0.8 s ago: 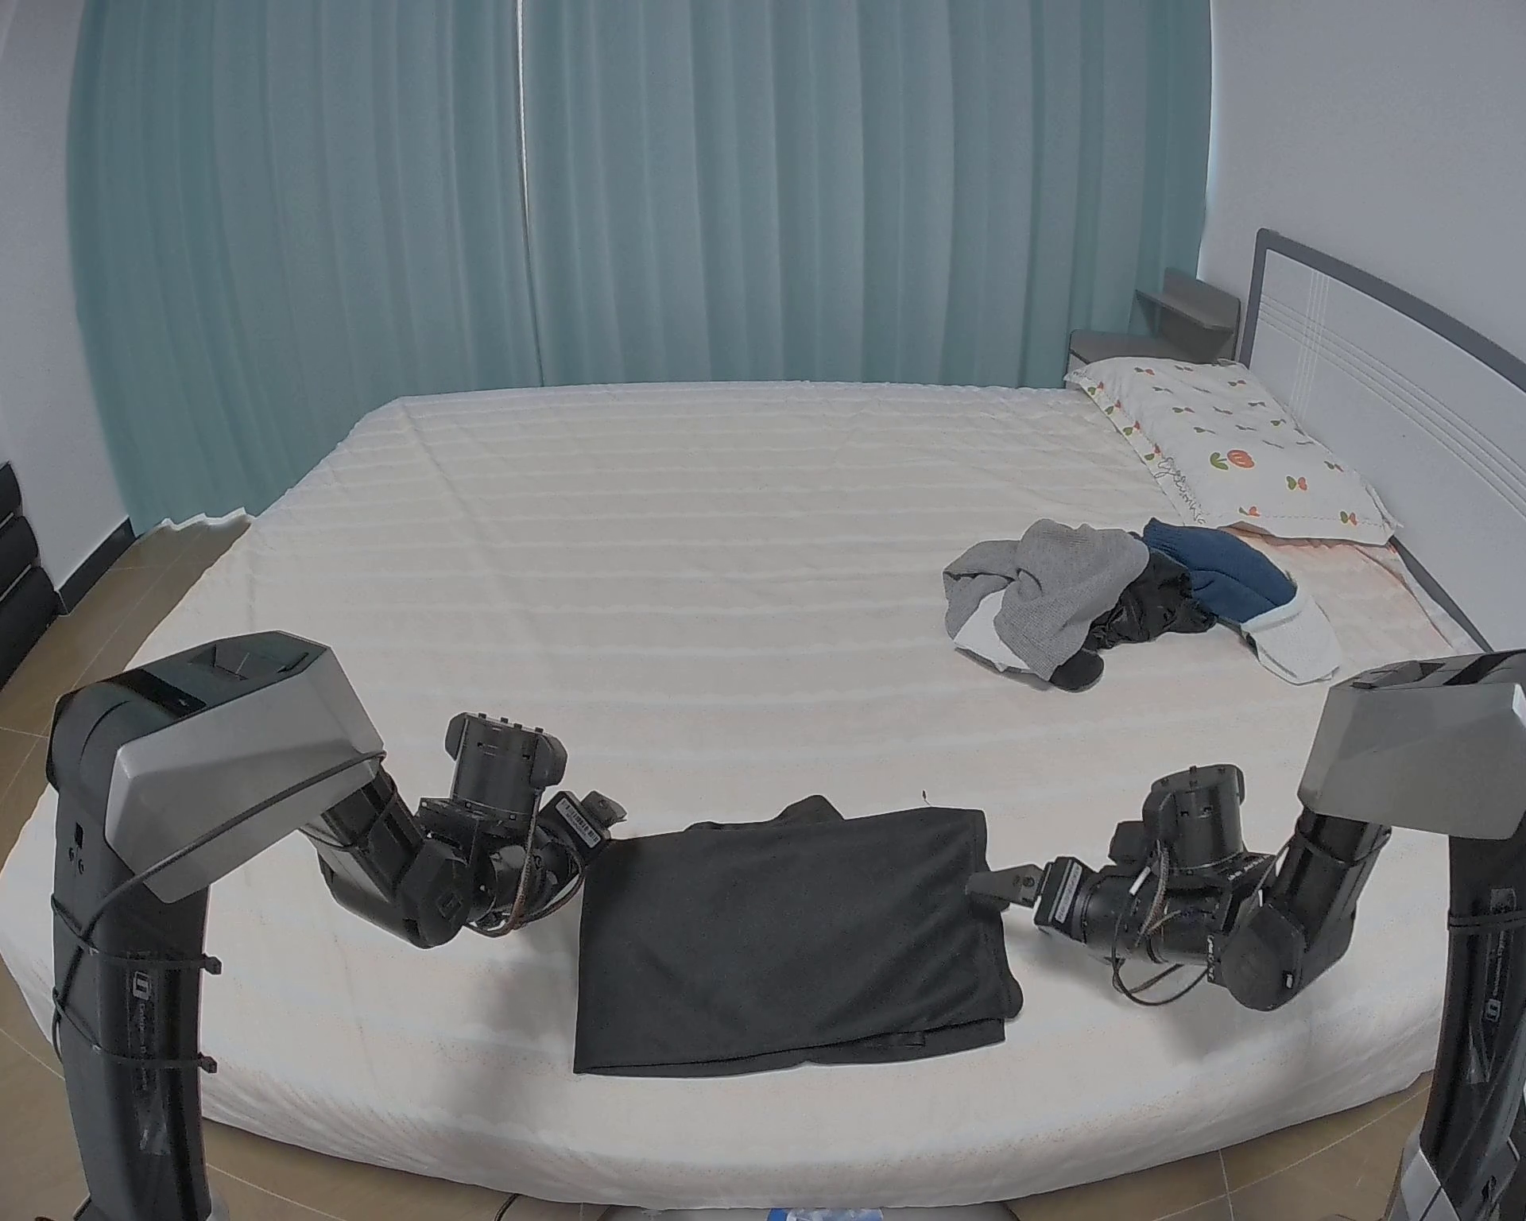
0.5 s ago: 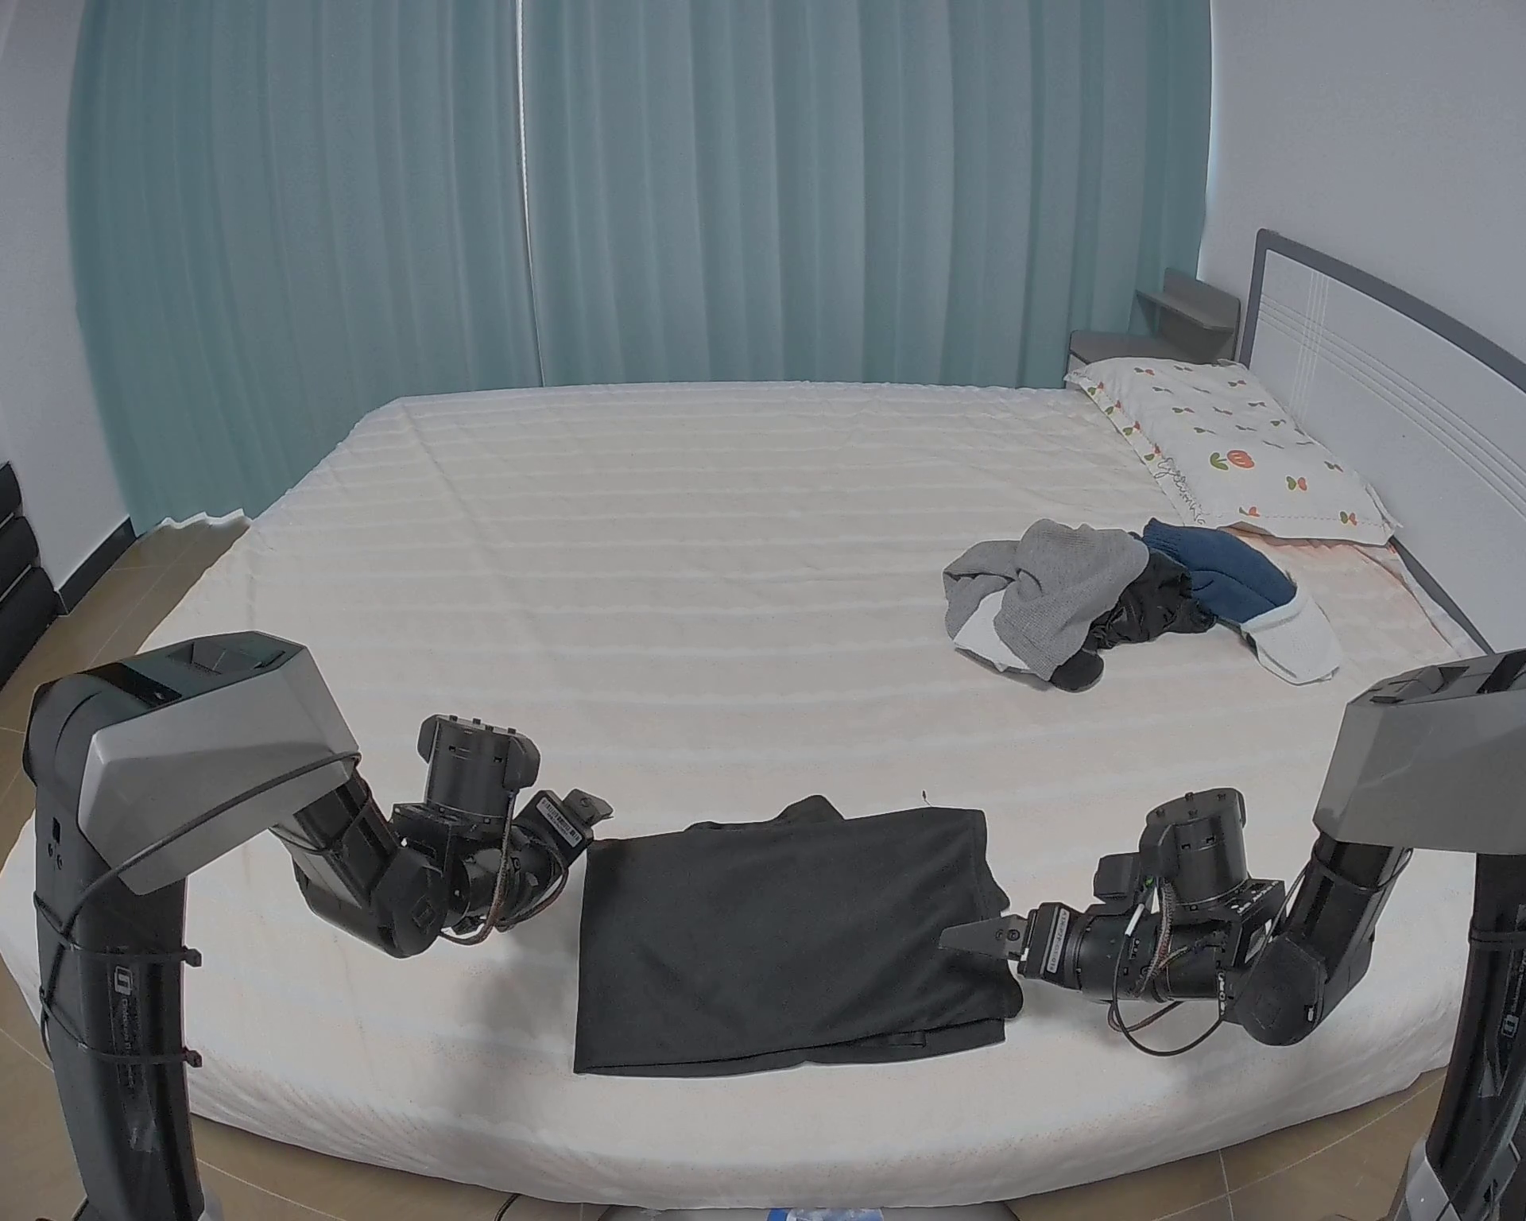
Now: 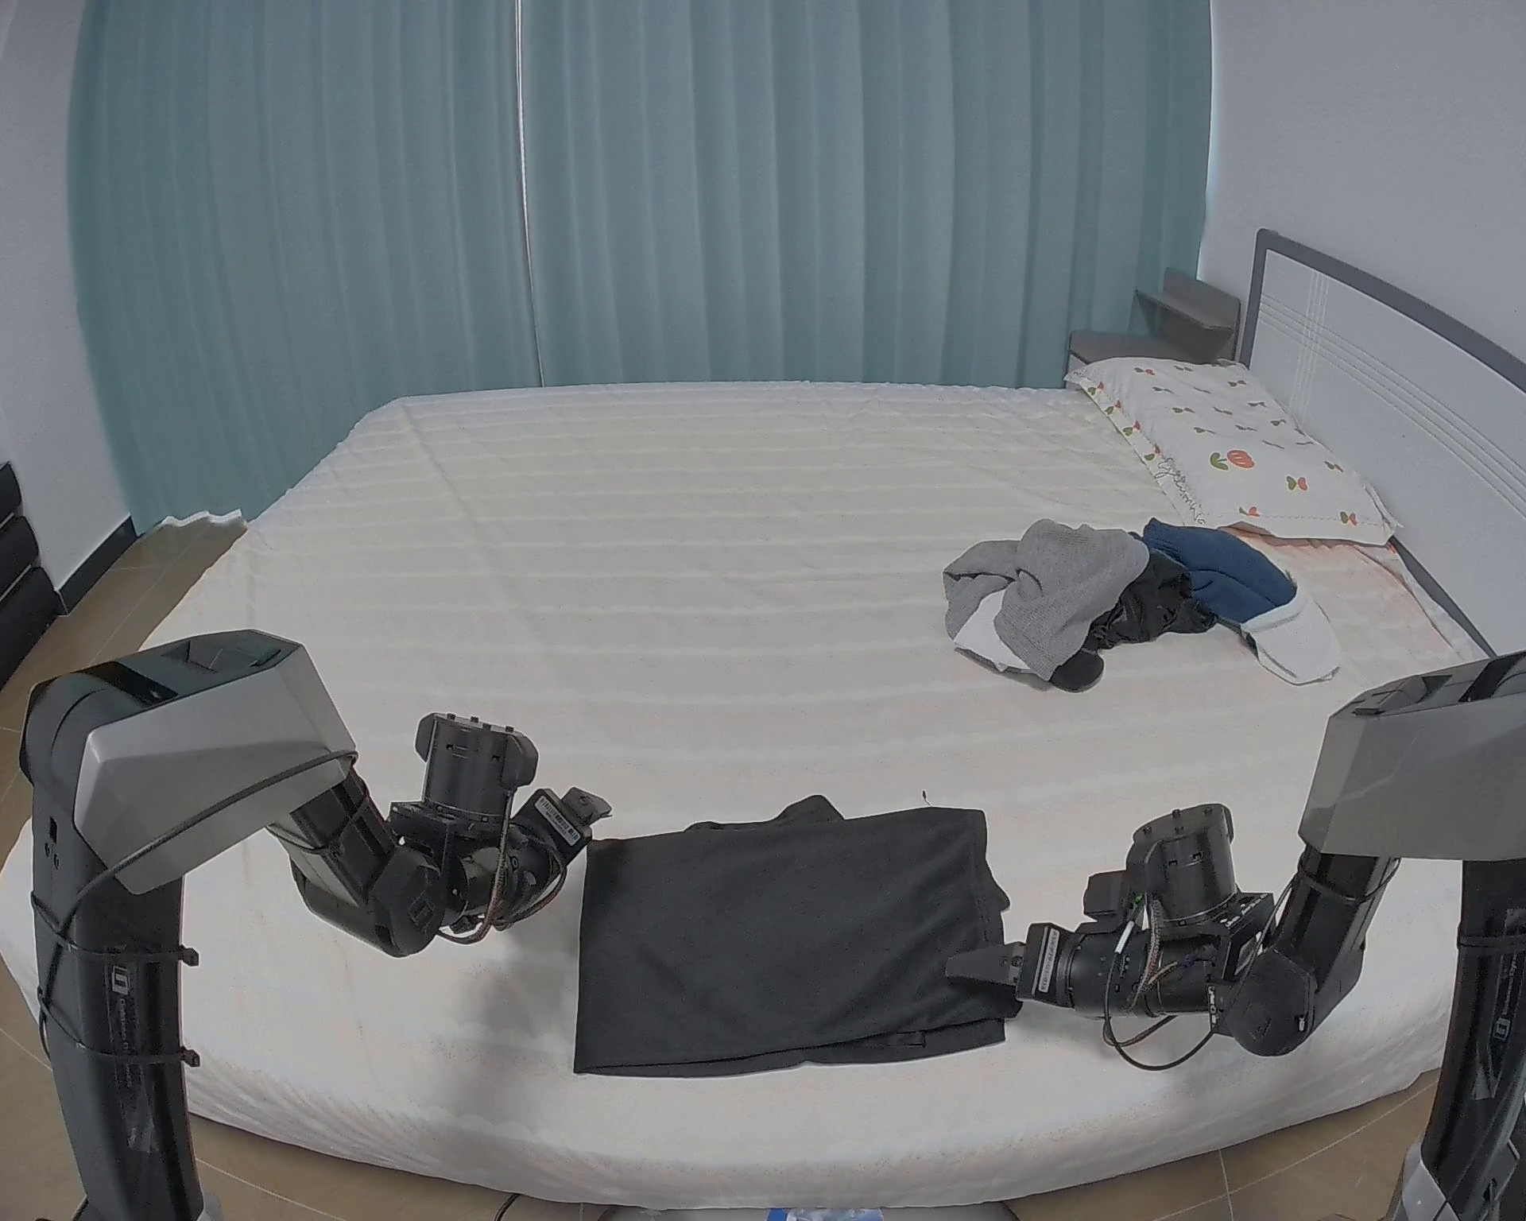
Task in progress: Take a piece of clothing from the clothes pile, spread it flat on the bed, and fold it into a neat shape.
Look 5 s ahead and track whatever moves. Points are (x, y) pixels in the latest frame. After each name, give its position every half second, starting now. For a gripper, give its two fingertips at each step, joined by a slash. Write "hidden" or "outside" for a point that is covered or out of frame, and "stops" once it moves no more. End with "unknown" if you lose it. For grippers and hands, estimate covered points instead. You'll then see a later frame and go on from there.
robot's left gripper: (535, 886)/(604, 811) (533, 885)/(602, 810) (563, 950)/(650, 899) (580, 952)/(670, 903) (606, 940)/(675, 903) (626, 924)/(633, 920) (618, 923)/(625, 919) (612, 920)/(619, 916) (611, 922)/(617, 918) (608, 926)/(616, 922) (616, 937)/(624, 933)
robot's right gripper: (961, 958)/(999, 971) (986, 973)/(1038, 979) (1026, 821)/(1081, 881) (1026, 817)/(1078, 880) (1022, 819)/(1075, 881) (1022, 820)/(1075, 882) (1022, 825)/(1076, 886) (1021, 825)/(1074, 886) (1009, 832)/(1064, 892) stops

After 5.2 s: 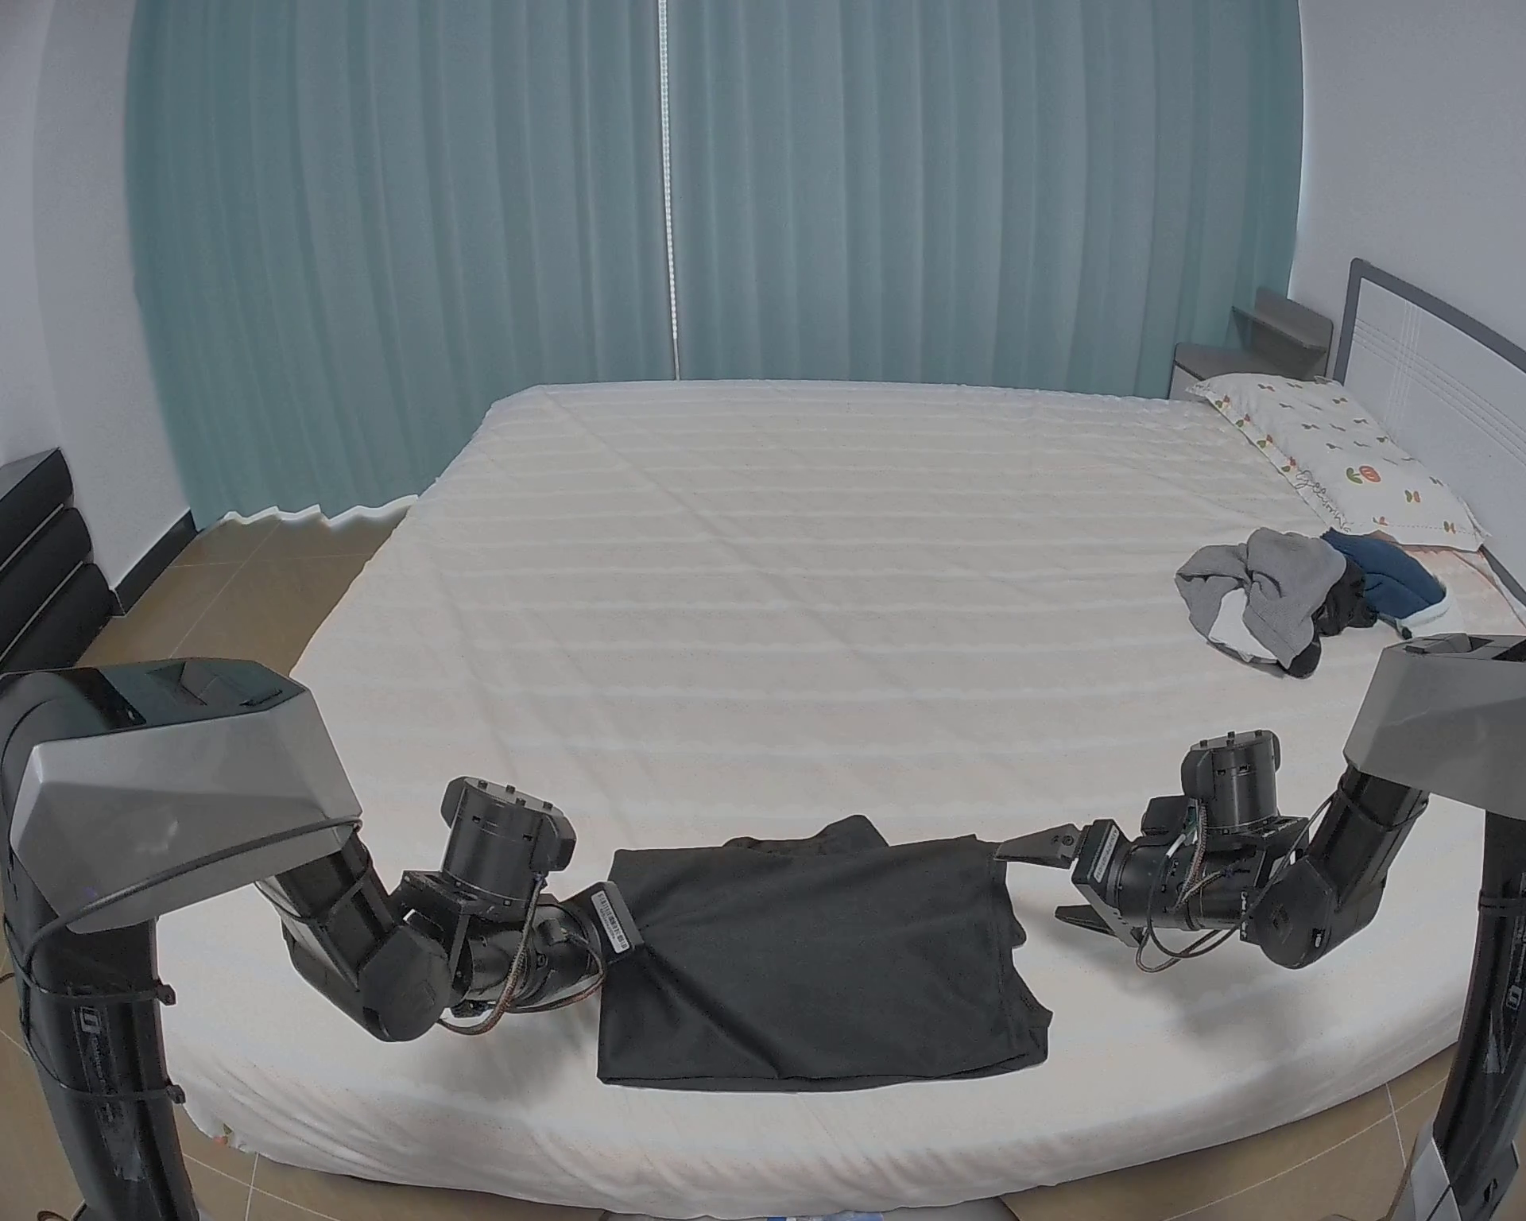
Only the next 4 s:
robot's left gripper: (621, 940)/(628, 936) (594, 975)/(661, 942) (541, 928)/(634, 869) (405, 846)/(490, 768) (180, 818)/(258, 745) outside/(40, 895) outside/(9, 984) outside/(14, 953) (43, 1004)/(134, 1036)
robot's right gripper: (1006, 839)/(1062, 898) (1006, 839)/(1062, 899) (1021, 814)/(1076, 875) (1114, 760)/(1178, 815) (1297, 781)/(1358, 803) (1420, 974)/(1479, 937) (1453, 1028)/outside (1465, 997)/outside (1439, 1020)/(1522, 963)

